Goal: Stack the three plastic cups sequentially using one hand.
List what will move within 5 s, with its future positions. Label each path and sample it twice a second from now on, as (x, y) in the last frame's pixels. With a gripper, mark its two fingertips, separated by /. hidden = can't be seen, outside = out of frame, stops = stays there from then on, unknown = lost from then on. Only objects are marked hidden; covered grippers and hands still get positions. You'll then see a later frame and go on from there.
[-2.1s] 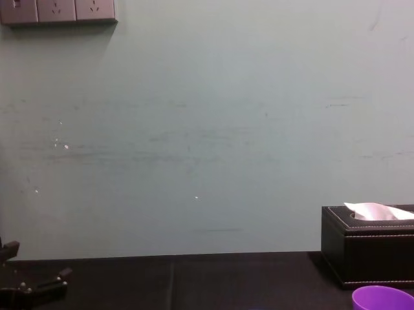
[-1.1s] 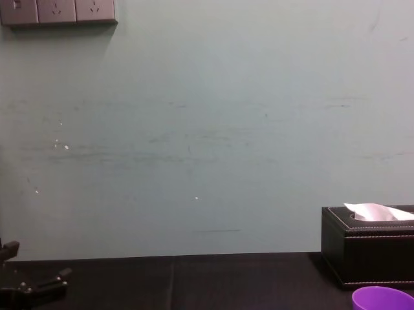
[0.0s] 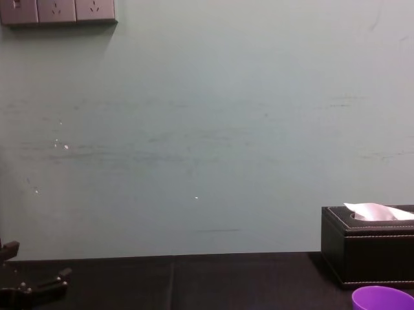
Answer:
yellow-green plastic cup: hidden hidden hidden hidden (367, 279) (327, 255) (293, 263) (264, 270) (260, 274) (257, 280) (258, 286)
right gripper: outside outside outside outside outside (309, 254)/(336, 229) (274, 265)/(301, 238) (245, 275)/(271, 245) (240, 280)/(267, 250) (238, 286)/(265, 256) (238, 294)/(265, 263)

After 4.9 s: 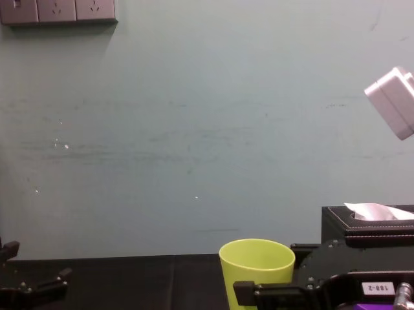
yellow-green plastic cup: (257, 285) (258, 292) (258, 299) (258, 306) stops
right gripper: (238, 293)/(265, 262) (237, 299)/(267, 265) (236, 304)/(269, 268) (235, 309)/(271, 271) (273, 296)/(308, 260) (311, 281)/(346, 249) (371, 279)/(404, 249) (408, 309)/(413, 278) outside outside outside

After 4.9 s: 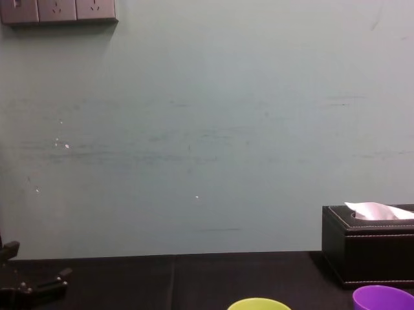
purple plastic cup: (384, 301) (384, 301) (383, 301) (381, 300) (381, 300) (381, 300) (380, 301) (386, 288) (378, 249) (337, 230) (281, 233)
right gripper: outside outside outside outside outside outside outside (369, 284)/(400, 260) (357, 249)/(387, 226) (315, 229)/(344, 206) (257, 233)/(287, 208)

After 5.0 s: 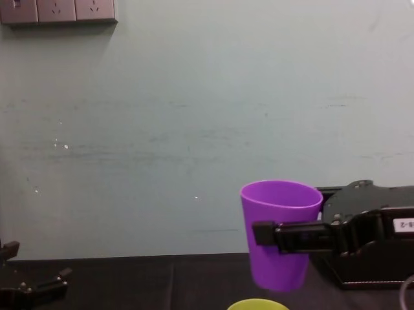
purple plastic cup: (281, 233) (265, 254) (260, 263) (261, 266) (259, 271) (256, 278) (256, 287) (257, 293) (259, 299) stops
right gripper: (257, 233)/(287, 208) (241, 257)/(272, 229) (236, 268)/(267, 239) (237, 270)/(267, 242) (235, 274)/(264, 246) (233, 285)/(262, 256) (231, 295)/(262, 264) (230, 299)/(264, 265) (229, 303)/(266, 265) (245, 283)/(284, 248) (295, 269)/(334, 239)

